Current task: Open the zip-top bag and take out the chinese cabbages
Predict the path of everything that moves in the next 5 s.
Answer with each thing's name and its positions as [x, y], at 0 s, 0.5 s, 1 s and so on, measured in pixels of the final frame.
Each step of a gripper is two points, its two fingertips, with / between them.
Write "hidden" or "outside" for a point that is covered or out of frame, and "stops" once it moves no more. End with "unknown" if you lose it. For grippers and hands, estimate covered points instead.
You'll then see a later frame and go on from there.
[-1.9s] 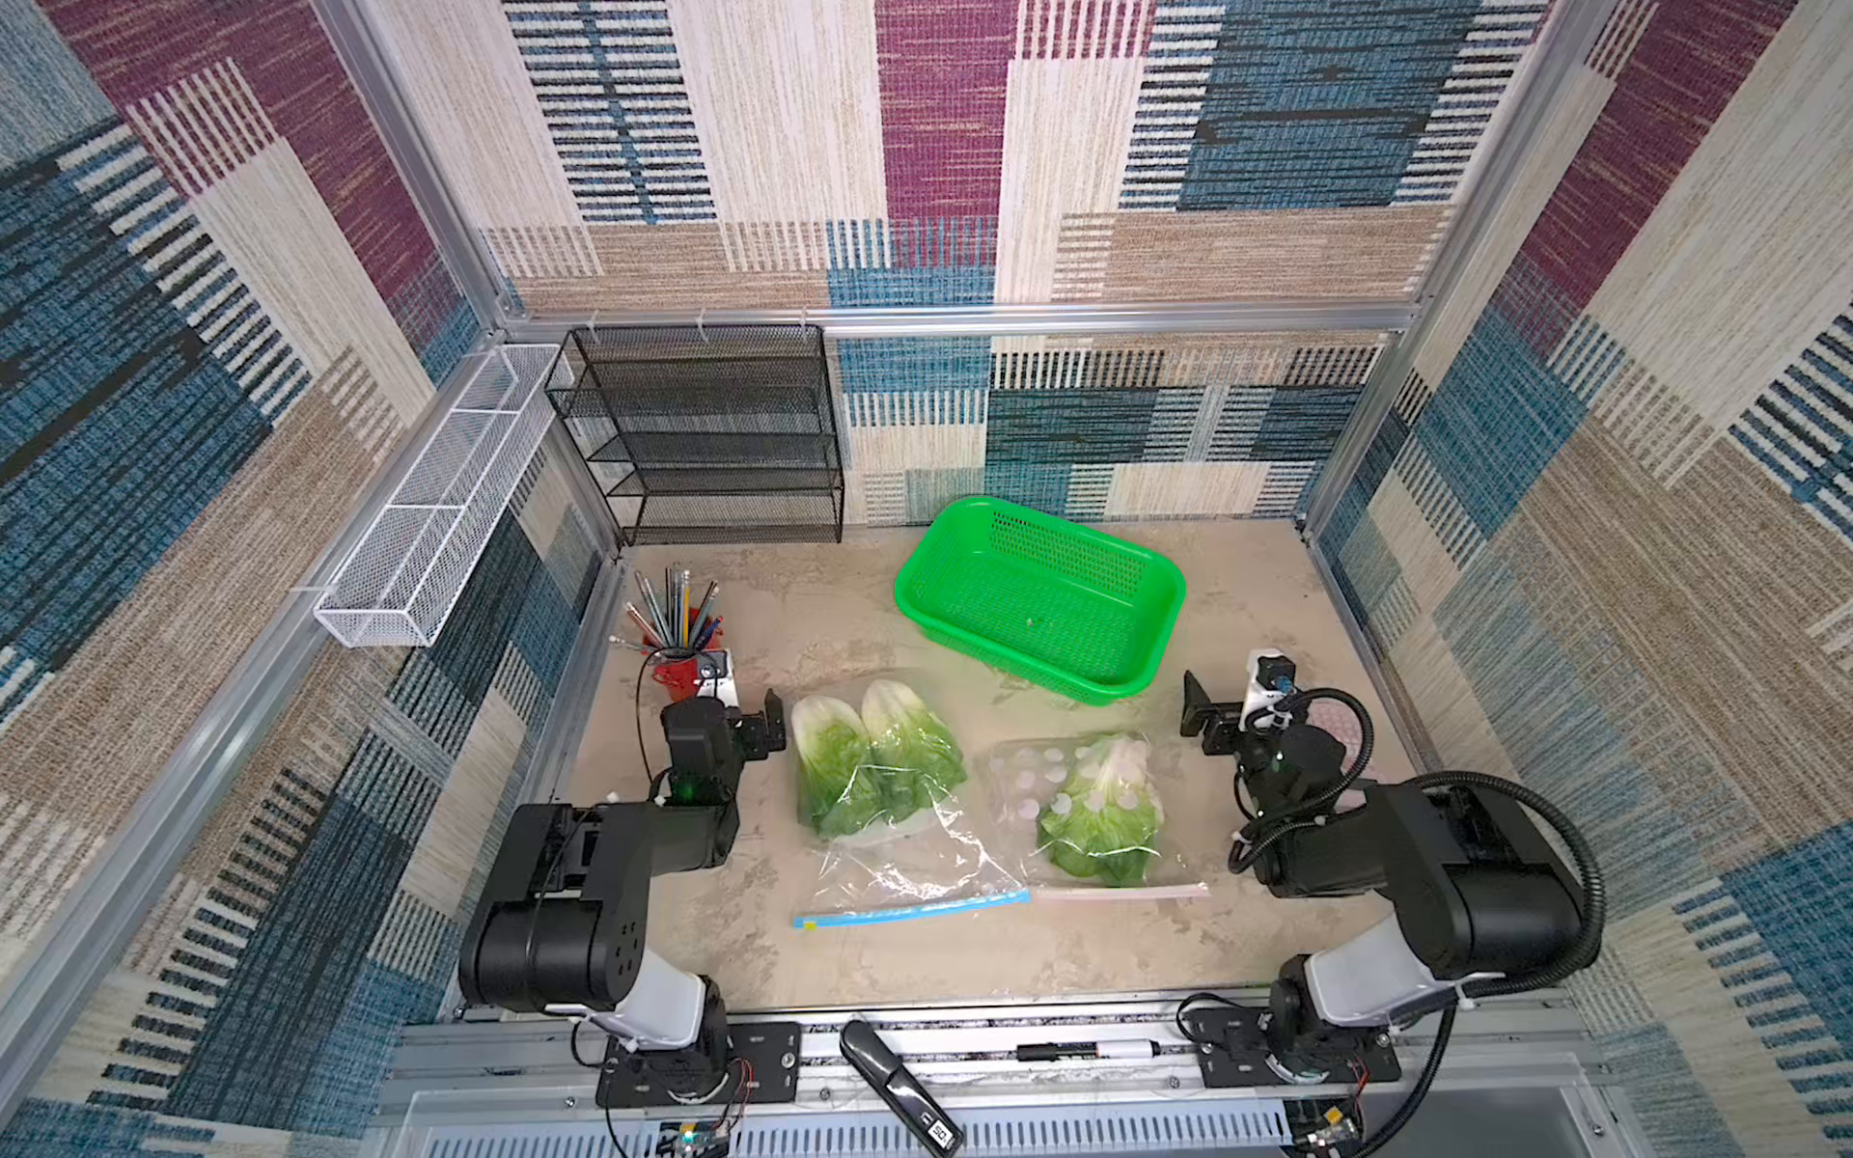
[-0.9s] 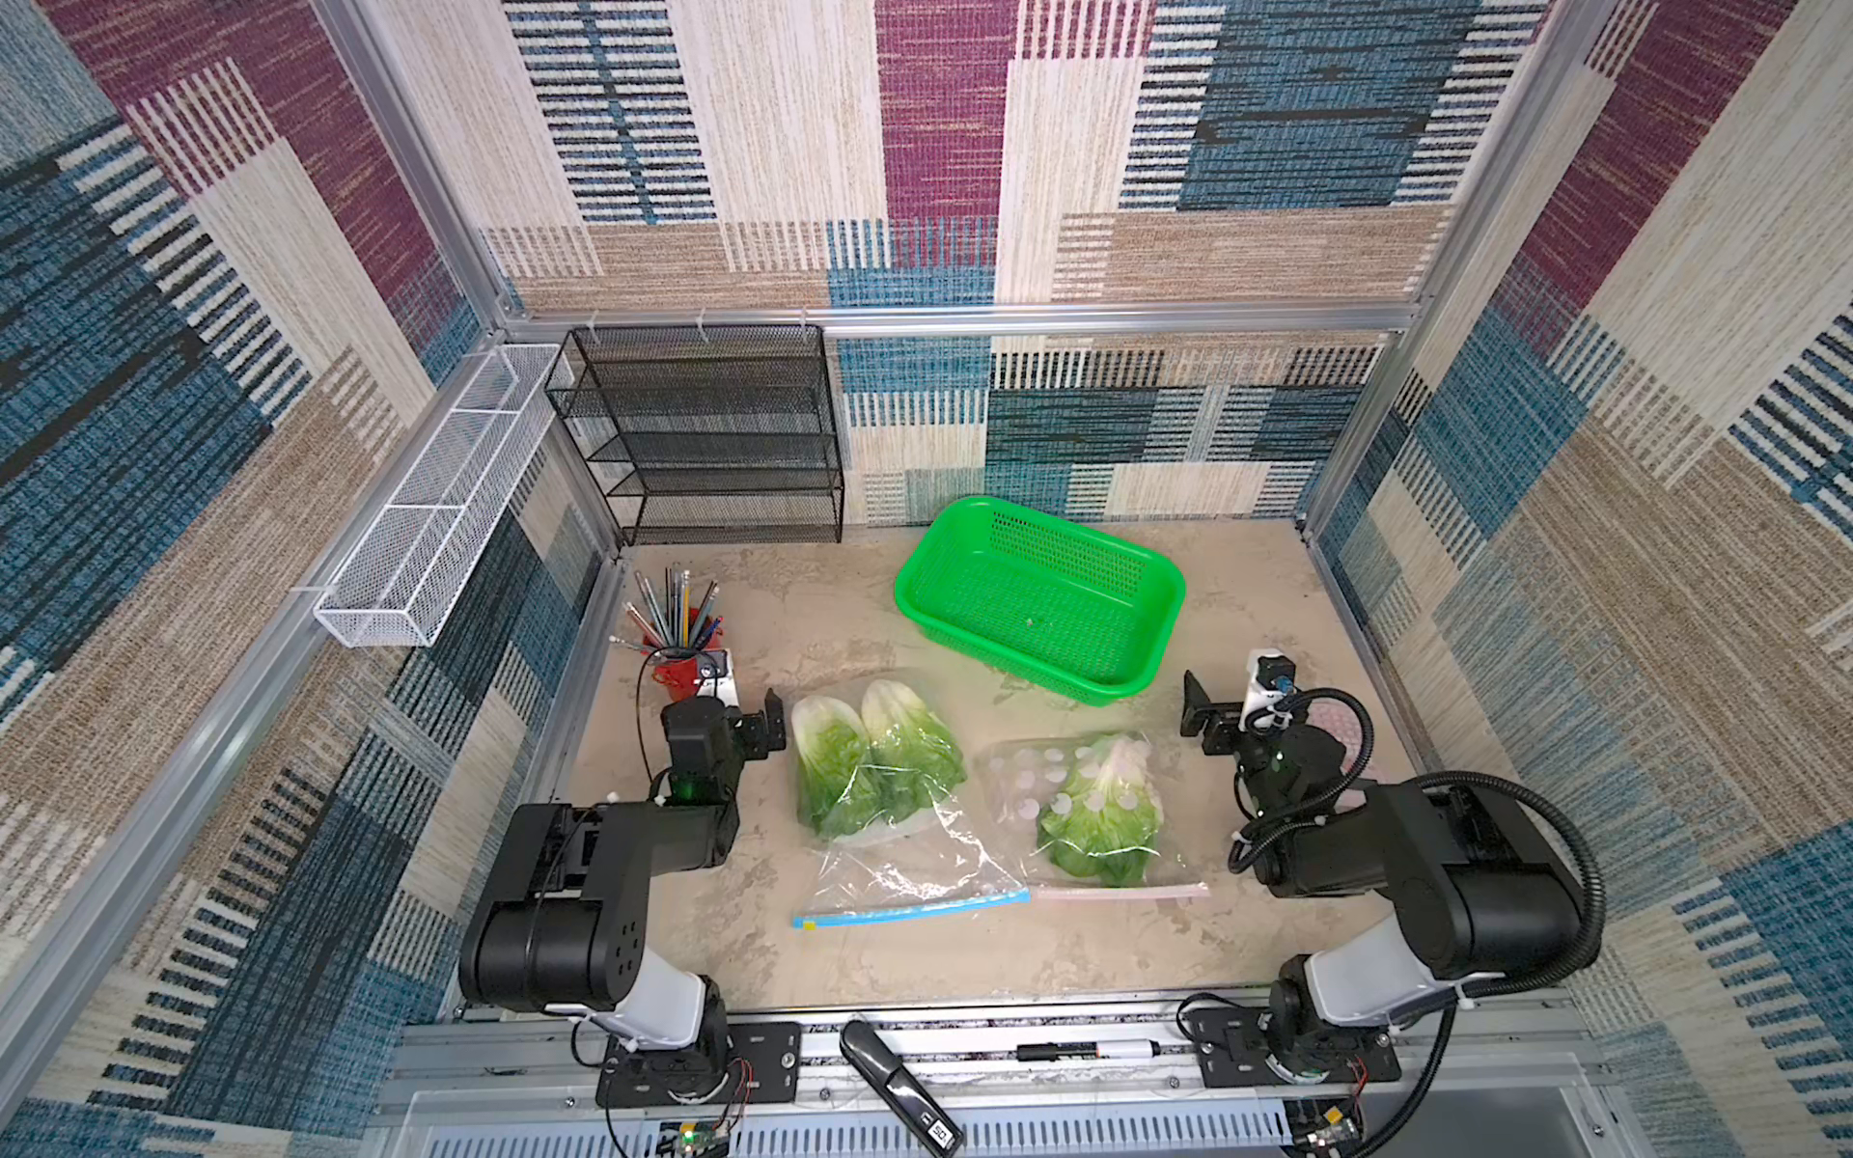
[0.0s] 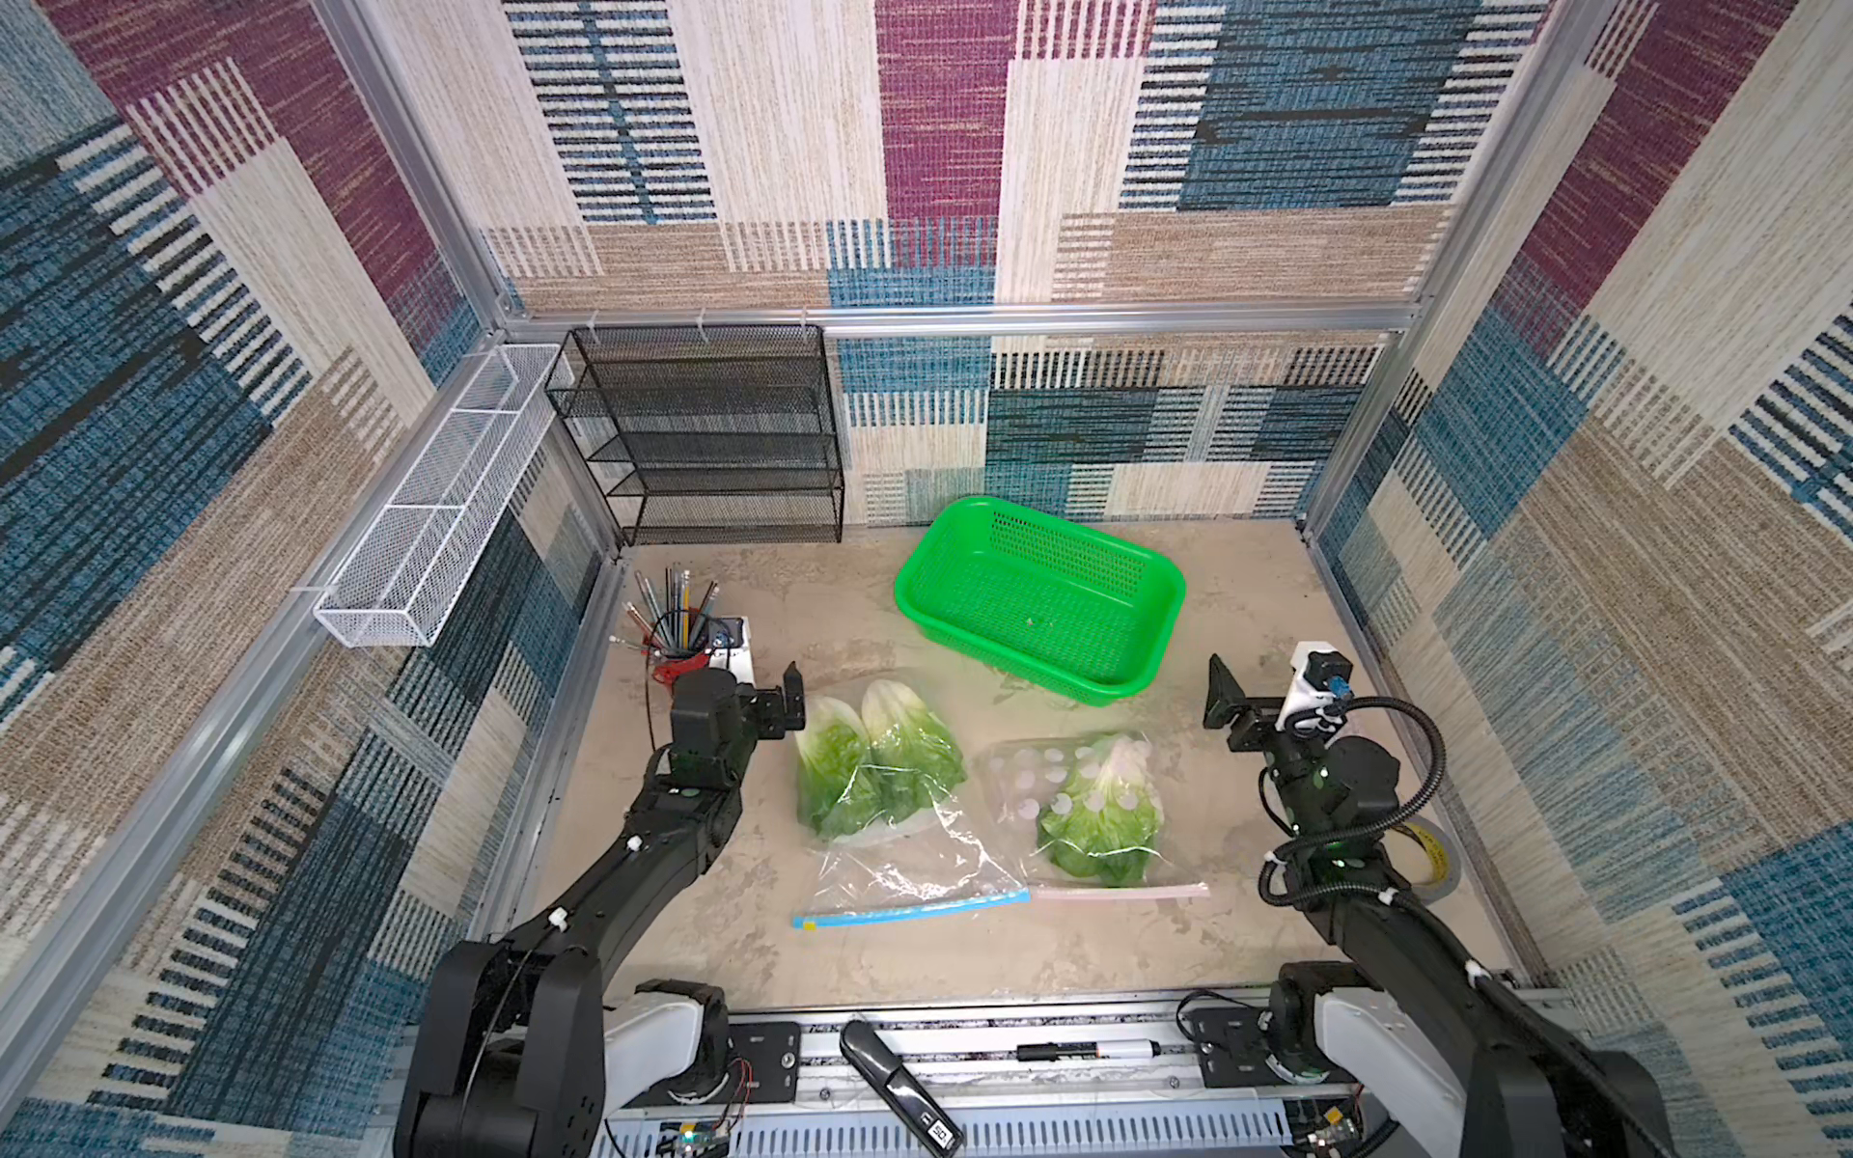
clear dotted zip-top bag with pink seal: [1089, 813] [1089, 813] [1089, 813] [1092, 812] [1109, 800] [1131, 768] stops
chinese cabbage: [1100, 813] [1100, 813] [1100, 813] [1104, 812] [1125, 800] [1151, 770] stops
robot's left gripper: [715, 667]/[792, 667] [829, 656]/[907, 680] [991, 739]/[1049, 793] [1048, 785]/[1100, 834] [1087, 779]/[1135, 811] [1113, 735]/[1162, 762] [1061, 713]/[1126, 747] [969, 705]/[1037, 726] [925, 699]/[991, 709] stops
robot's right gripper: [1214, 658]/[1292, 657] [1146, 683]/[1221, 668] [1126, 731]/[1190, 732] [1109, 778]/[1162, 787] [1119, 770]/[1153, 780] [1149, 721]/[1181, 735] [1177, 689]/[1232, 694] [1070, 727]/[1136, 694] [1030, 794]/[1078, 730] [1055, 898]/[1073, 823] [1079, 854]/[1095, 800]

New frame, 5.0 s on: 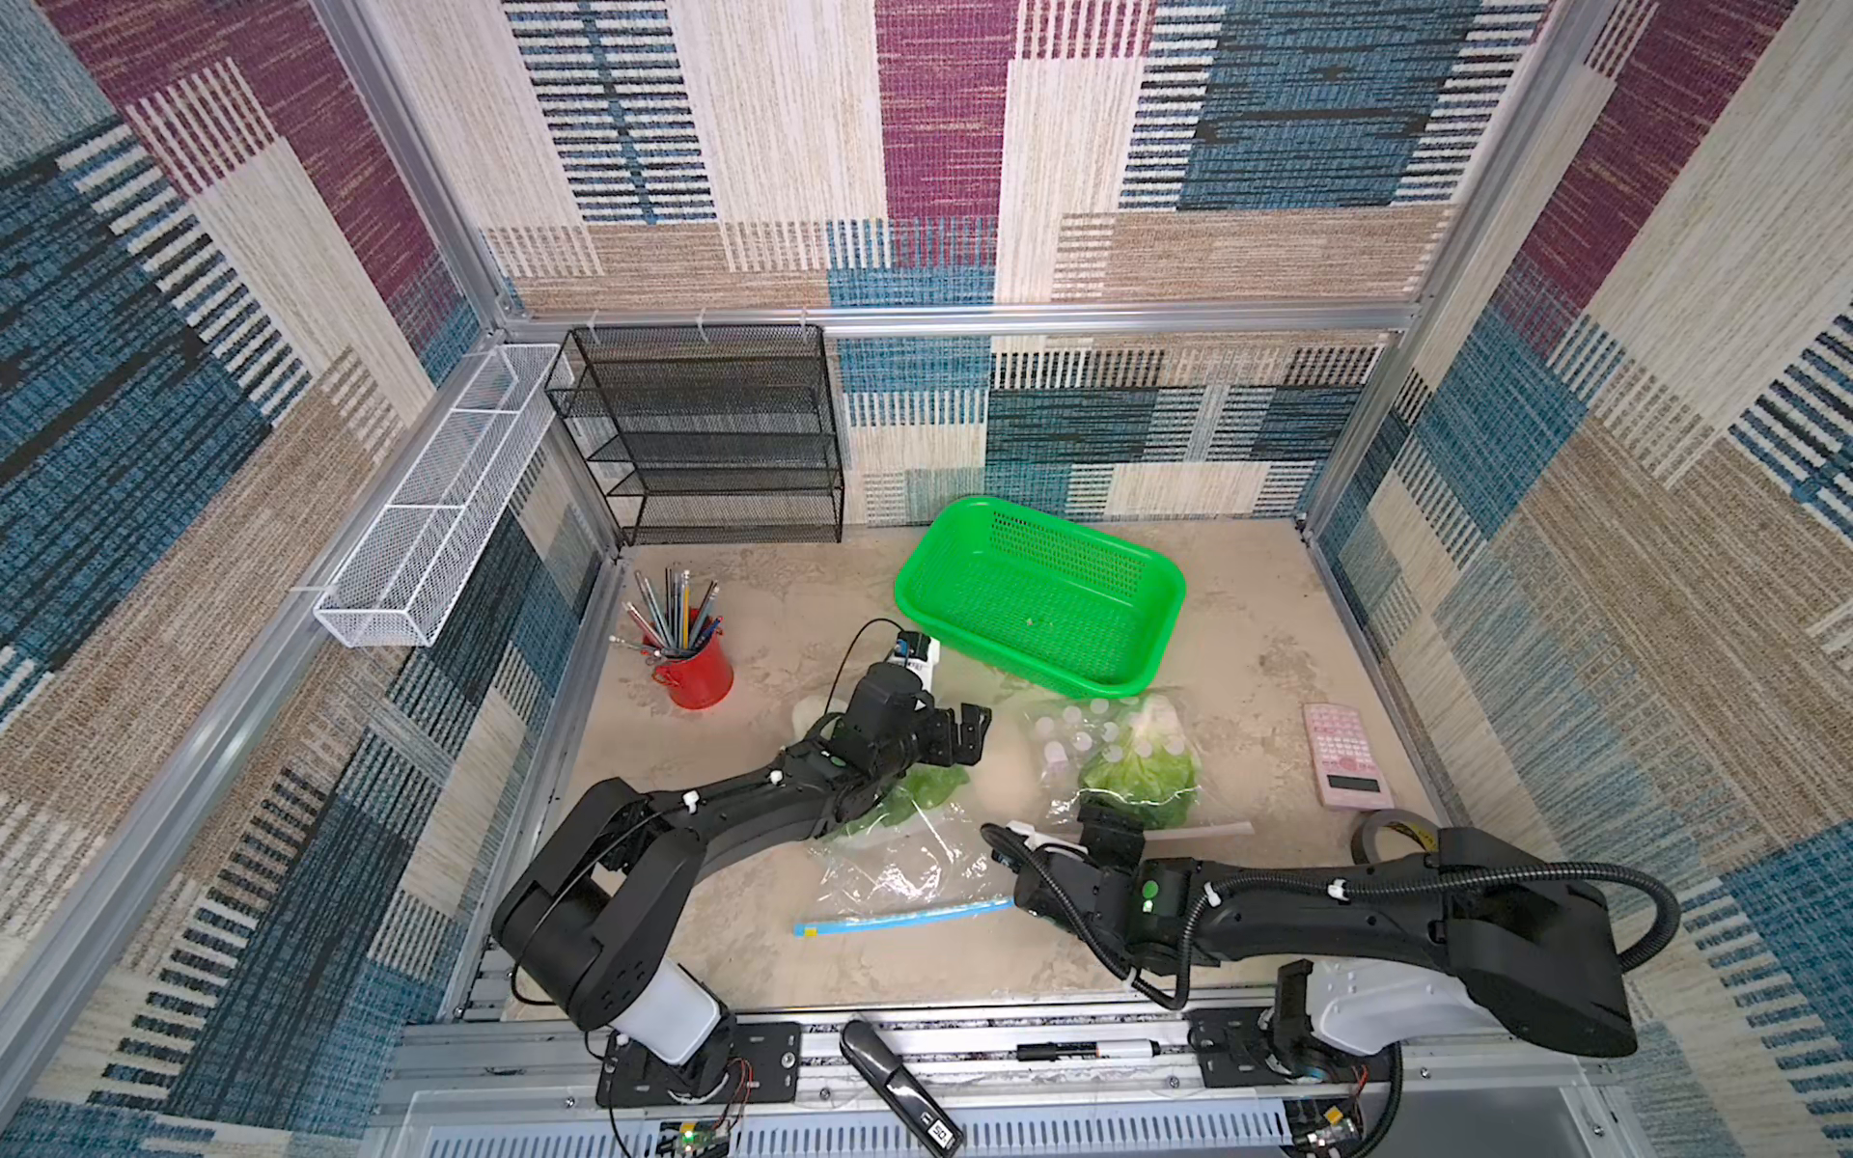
clear dotted zip-top bag with pink seal: [1123, 770] [1119, 770] [1116, 770] [1115, 768] [1118, 764] [1109, 753] [1094, 744] stops
chinese cabbage: [1141, 767] [1139, 767] [1136, 767] [1135, 767] [1137, 765] [1121, 758] [1100, 753] stops
robot's left gripper: [925, 708]/[990, 716] [933, 709]/[995, 717] [939, 691]/[1001, 710] [923, 693]/[988, 708] [919, 698]/[984, 712] [942, 696]/[997, 717] [996, 699]/[1025, 757] [1027, 692]/[1042, 745] [1039, 708]/[1045, 734] stops
robot's right gripper: [1079, 854]/[1095, 800] [1074, 806]/[1081, 793] [1057, 795]/[1079, 755] [1052, 853]/[1070, 793] [1069, 809]/[1079, 784] [1059, 761]/[1061, 758] [1065, 742]/[1068, 739] stops

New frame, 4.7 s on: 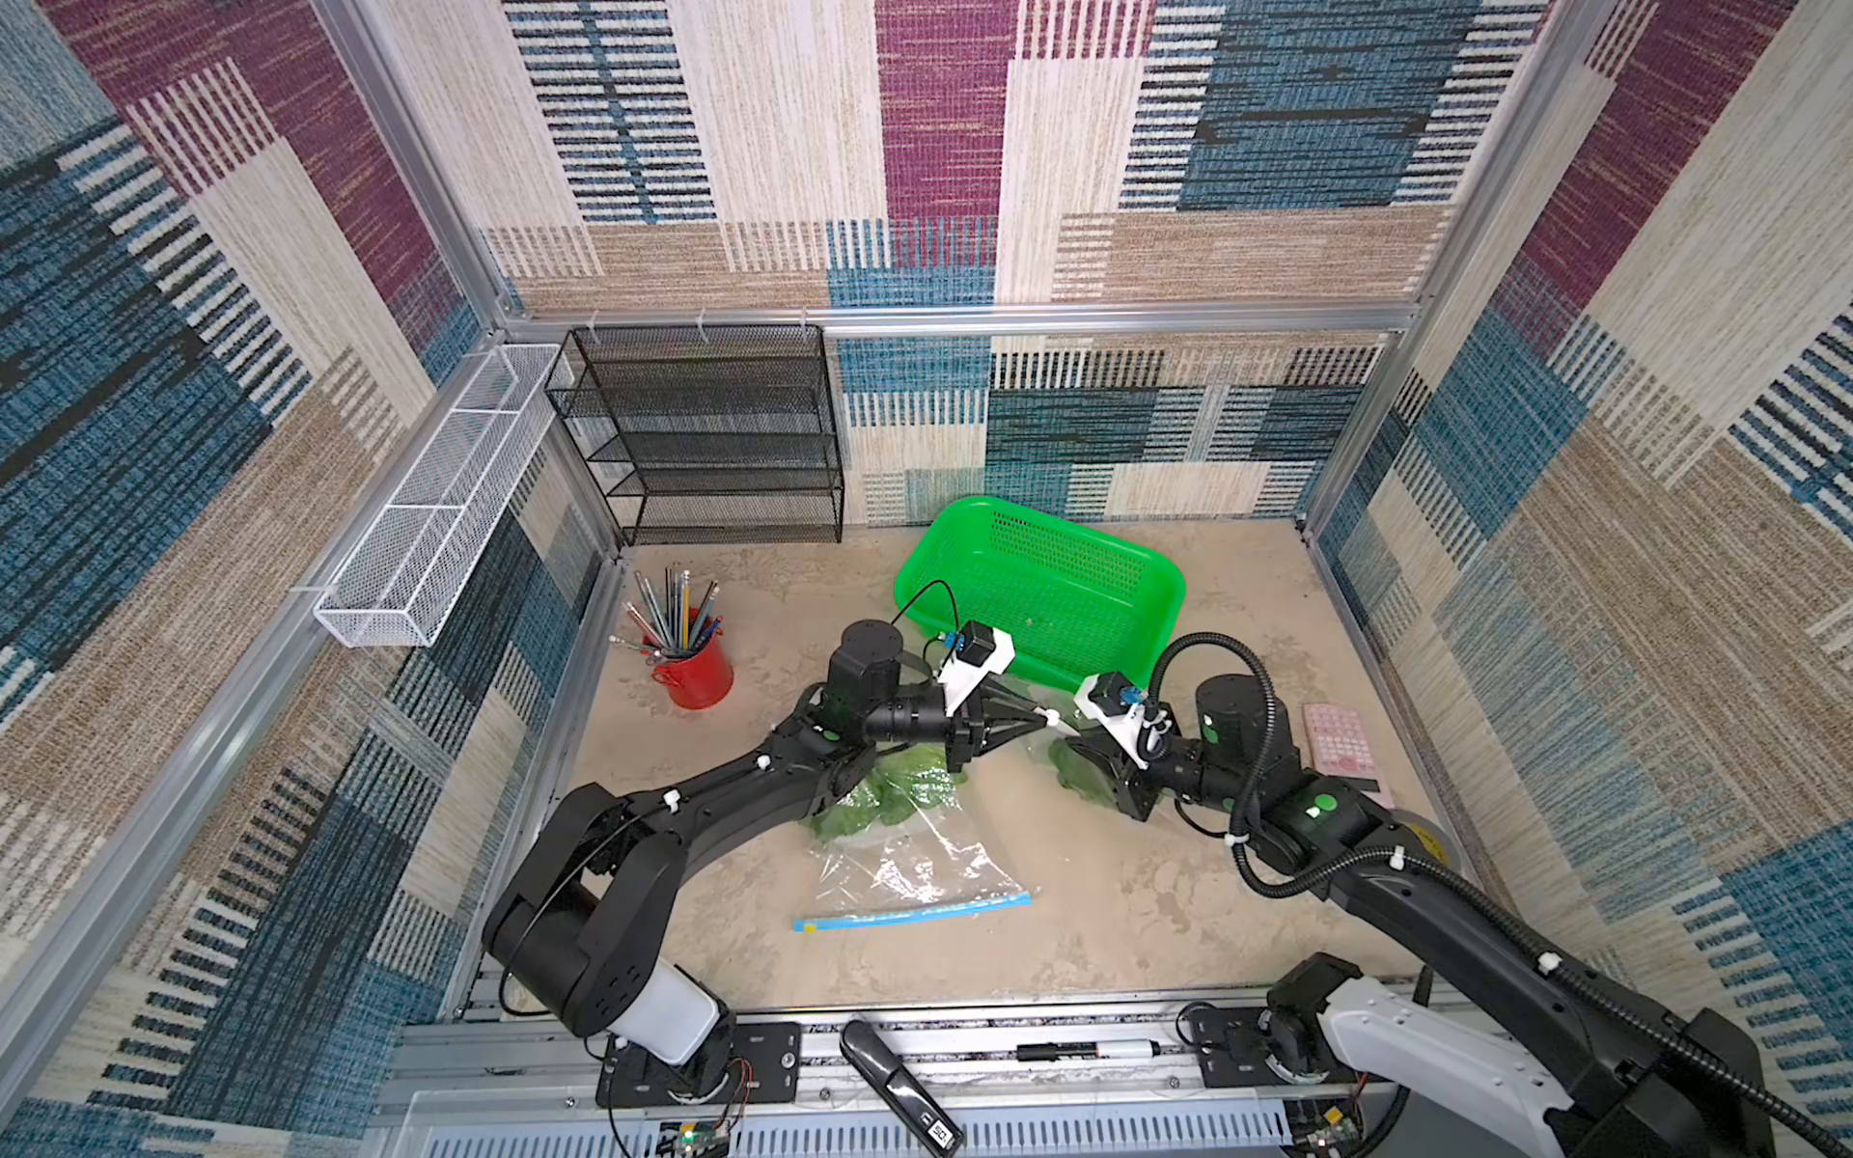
clear dotted zip-top bag with pink seal: [1094, 747] [1093, 746] [1093, 745] [1092, 744] [1093, 745] [1096, 746] [1098, 748] [1100, 750] [1095, 747] [1072, 737] [1049, 725]
chinese cabbage: [1097, 756] [1096, 754] [1095, 752] [1094, 750] [1095, 751] [1097, 752] [1097, 753] [1097, 757] [1093, 755] [1071, 741] [1046, 725]
robot's left gripper: [1043, 713]/[1046, 724] [1040, 714]/[1042, 720] [1040, 717]/[1040, 719] [1040, 715]/[1041, 717] [1037, 714]/[1038, 717] [1036, 718]/[1037, 720] [1035, 719]/[1036, 721] [1034, 718]/[1035, 720] [1025, 702]/[1025, 704] [1004, 685]/[1005, 687] [971, 667]/[972, 668]

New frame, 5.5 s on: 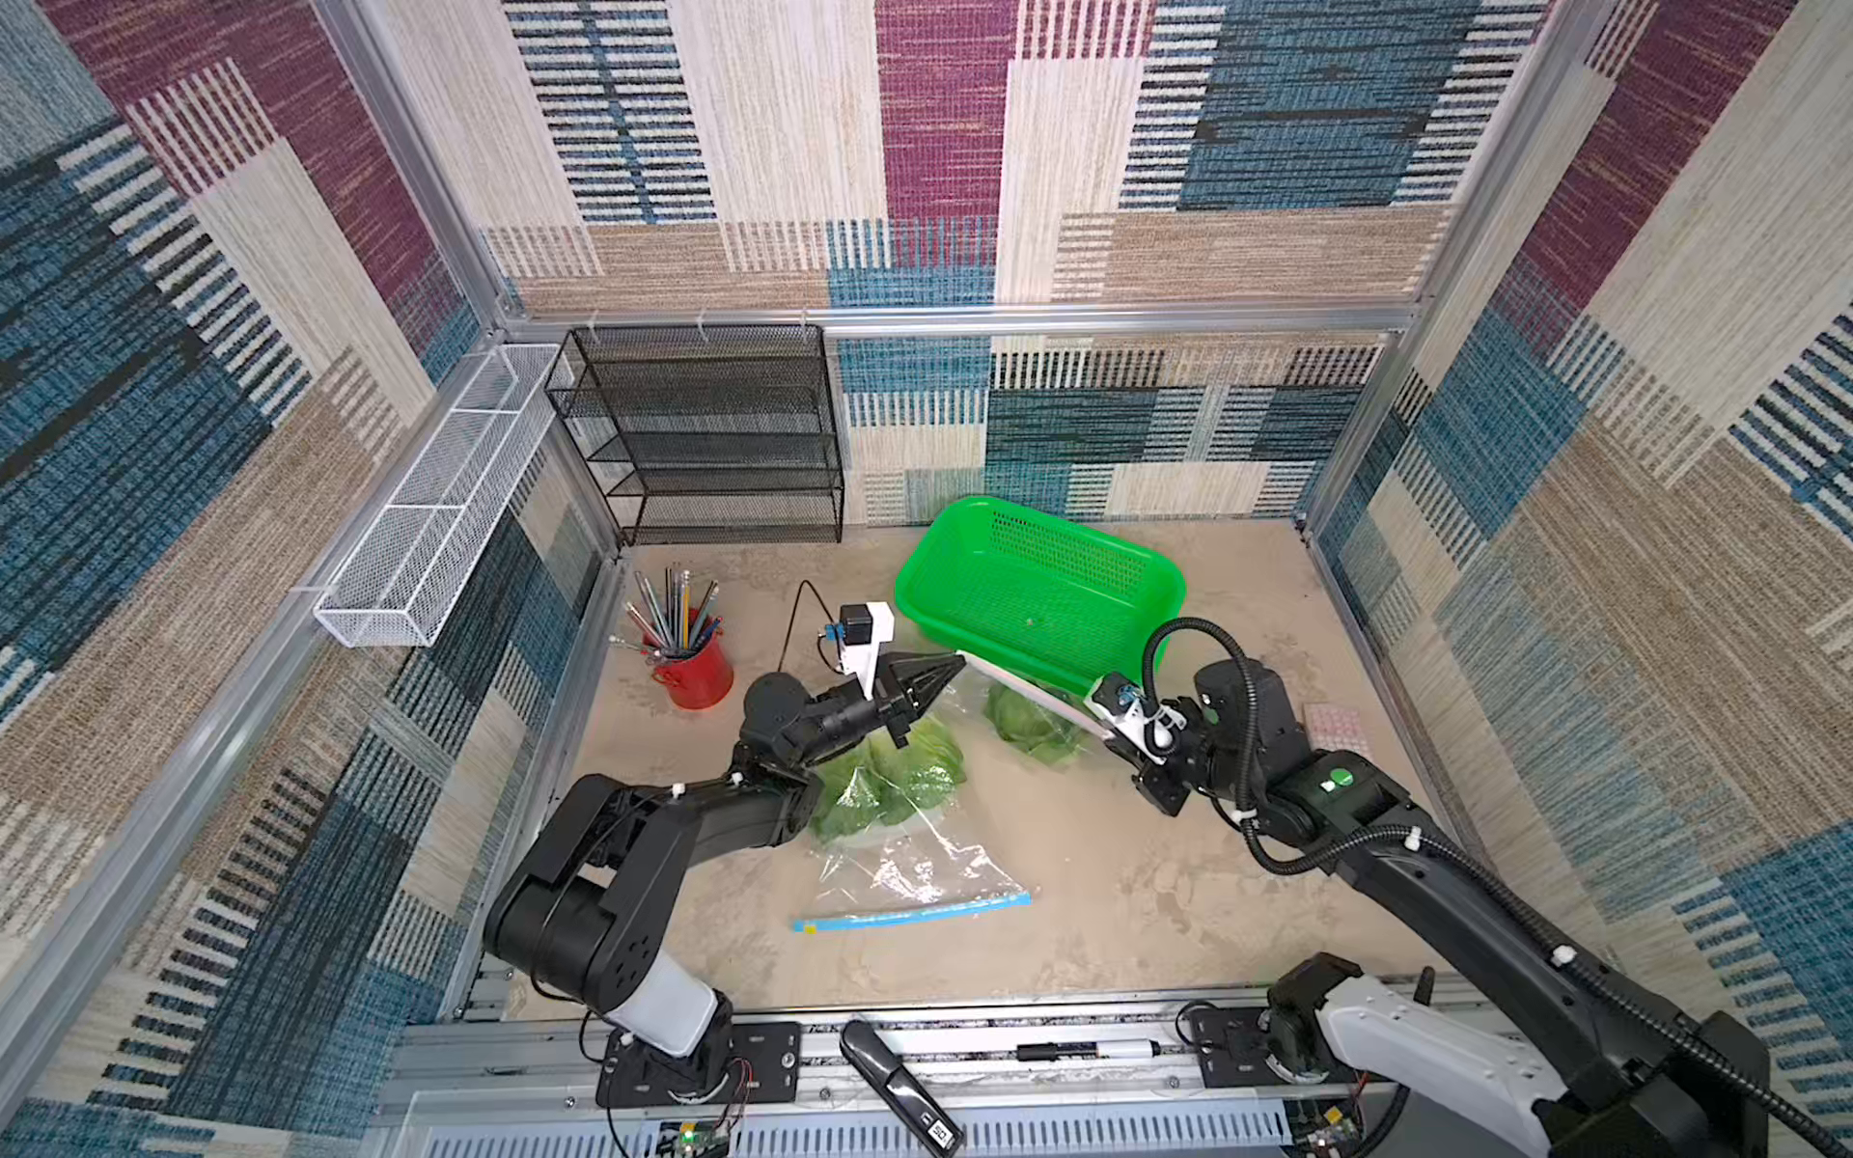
clear dotted zip-top bag with pink seal: [1042, 718] [1039, 715] [1041, 715] [1052, 717] [1066, 725] [1068, 731] [1072, 733] [1074, 736] [1076, 741] [1087, 743] [1103, 741]
chinese cabbage: [1037, 718] [1034, 715] [1035, 715] [1047, 717] [1067, 726] [1073, 736] [1069, 744] [1063, 751] [1065, 754] [1073, 755] [1086, 753]
robot's left gripper: [960, 657]/[961, 659] [954, 652]/[954, 653] [952, 654]/[953, 656] [979, 682]/[980, 684] [999, 710]/[1011, 733] [996, 651]/[1027, 708] [1050, 714]/[1067, 763] [1055, 722]/[1069, 755] [1053, 736]/[1057, 746] [1070, 758]/[1072, 761] [1097, 747]/[1099, 749]
robot's right gripper: [1109, 744]/[1114, 737] [1139, 745]/[1144, 738] [1149, 740]/[1154, 734] [1148, 708]/[1153, 702] [1166, 696]/[1172, 691] [1174, 691]/[1180, 685] [1171, 686]/[1177, 680] [1172, 688]/[1179, 682] [1174, 687]/[1182, 680] [1172, 673]/[1209, 654] [1156, 704]/[1175, 702]

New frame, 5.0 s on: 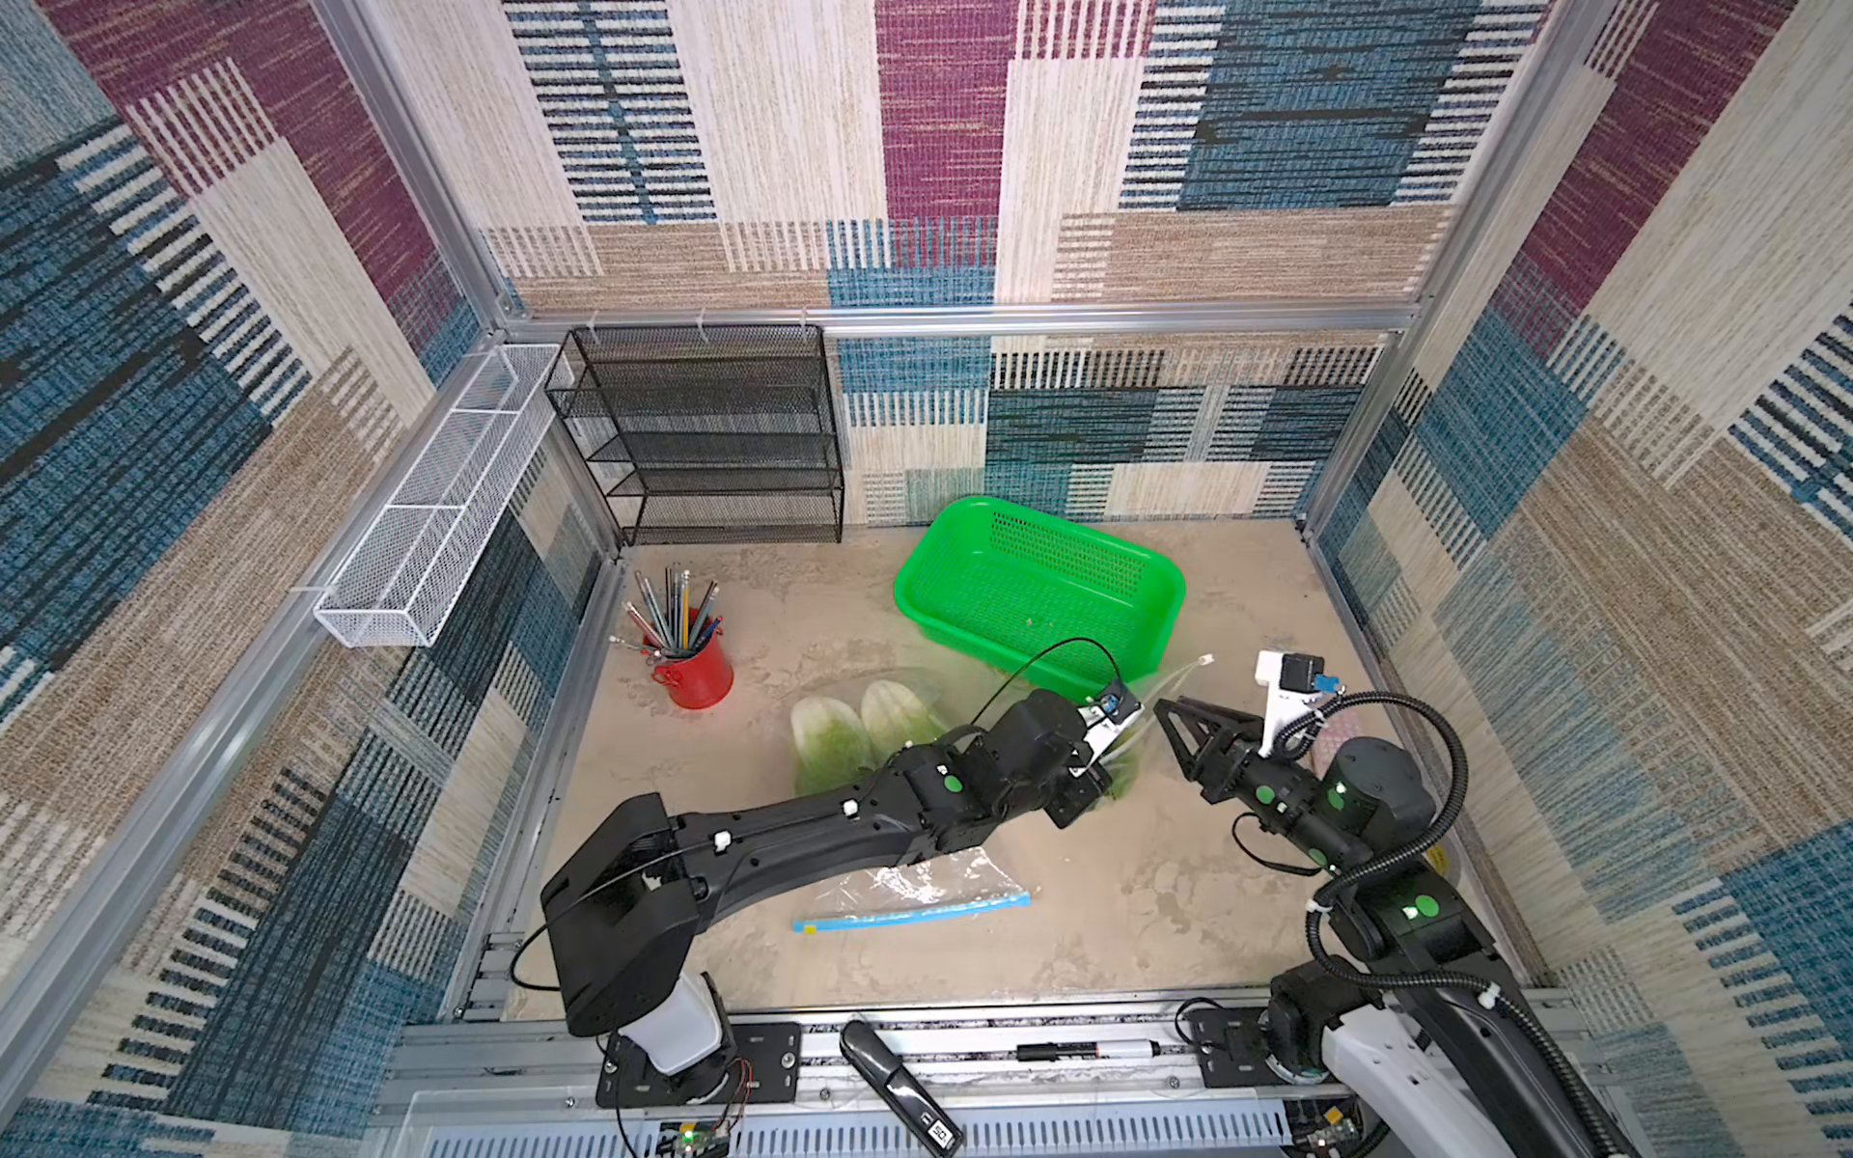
robot's left gripper: [1097, 747]/[1099, 749] [1107, 746]/[1109, 748] [1115, 767]/[1117, 770] [1113, 794]/[1115, 796] [1116, 784]/[1118, 786] [1116, 778]/[1118, 780] [1095, 782]/[1097, 784] [1088, 766]/[1090, 768] stops
robot's right gripper: [1156, 704]/[1175, 702] [1144, 717]/[1160, 721] [1143, 764]/[1158, 773] [1144, 776]/[1162, 785] [1112, 779]/[1146, 783] [1098, 786]/[1142, 783] [1092, 790]/[1138, 780] [1080, 795]/[1124, 782] [1072, 785]/[1126, 773] [1077, 769]/[1126, 762] [1085, 753]/[1128, 751]

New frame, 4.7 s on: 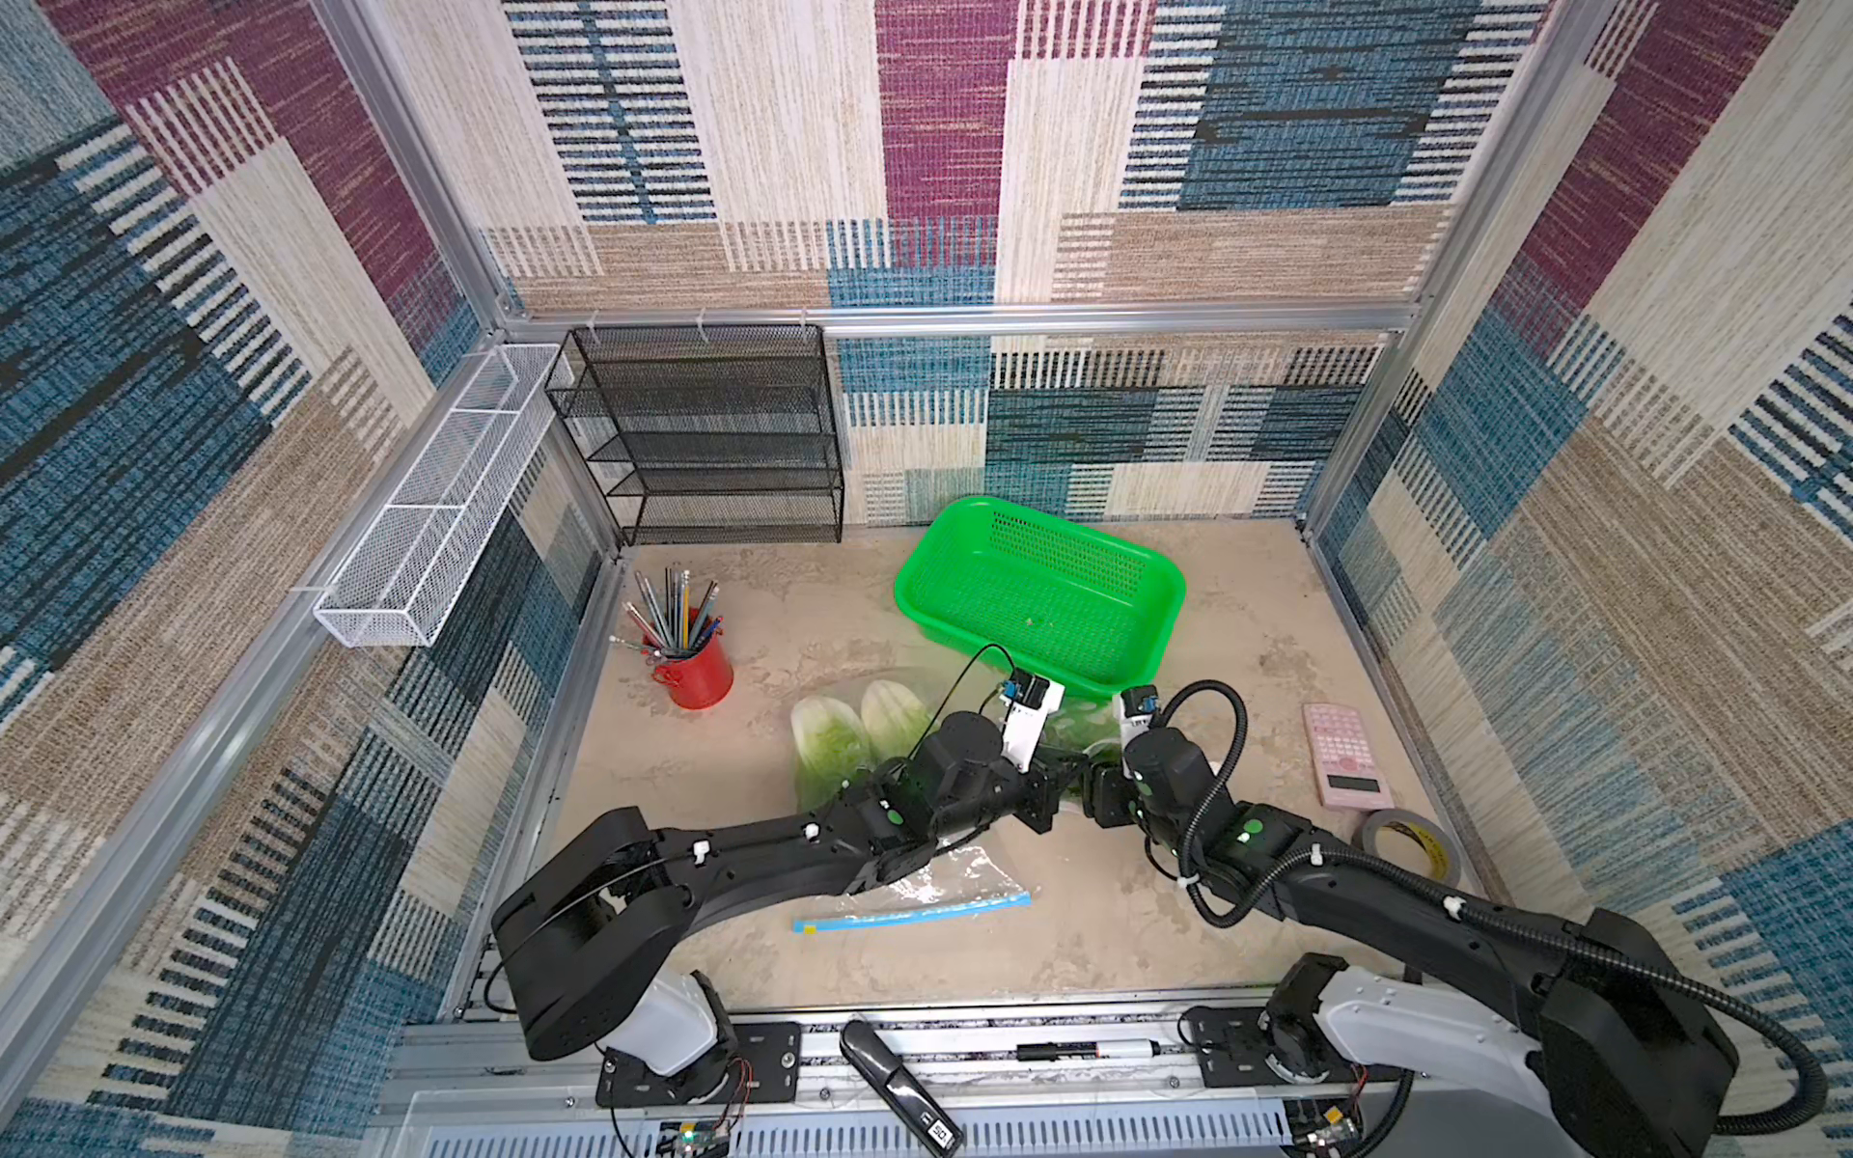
robot's left gripper: [1086, 761]/[1087, 762] [1079, 766]/[1082, 767] [1079, 766]/[1081, 767] [1075, 760]/[1077, 761] [1080, 763]/[1082, 764] [1081, 763]/[1084, 764] [1077, 768]/[1079, 769] [1065, 777]/[1067, 778] [1067, 762]/[1074, 767] [1054, 749]/[1093, 773] [993, 702]/[1035, 721]
robot's right gripper: [1078, 764]/[1124, 759] [1098, 744]/[1124, 744] [1111, 734]/[1116, 734] [1115, 724]/[1119, 724] [1095, 742]/[1131, 737] [1083, 755]/[1123, 752] [1087, 766]/[1116, 765] [1113, 739]/[1115, 739] [1119, 754]/[1122, 753] stops

